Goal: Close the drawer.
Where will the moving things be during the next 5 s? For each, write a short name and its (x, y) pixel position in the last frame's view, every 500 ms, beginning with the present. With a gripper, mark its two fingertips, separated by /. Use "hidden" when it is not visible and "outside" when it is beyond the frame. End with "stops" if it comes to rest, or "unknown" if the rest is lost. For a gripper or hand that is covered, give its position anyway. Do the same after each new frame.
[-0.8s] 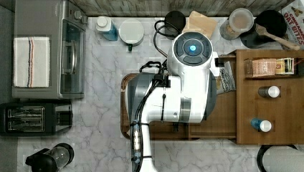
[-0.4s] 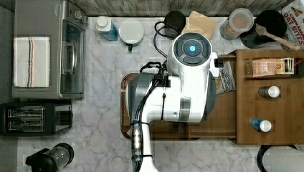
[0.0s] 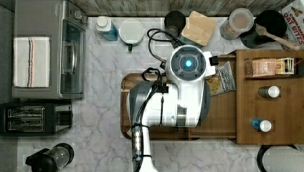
wooden drawer with black handle: (217, 97) (217, 97) (217, 97) (217, 97) (227, 97) (240, 97) (252, 97) (259, 97) stops
gripper: (179, 77)/(175, 74) (167, 86)/(163, 85) (162, 96)/(158, 96) (166, 97)/(162, 98) (173, 93)/(169, 94) (190, 95)/(186, 95) (212, 97)/(208, 97) (221, 97)/(218, 98) stops

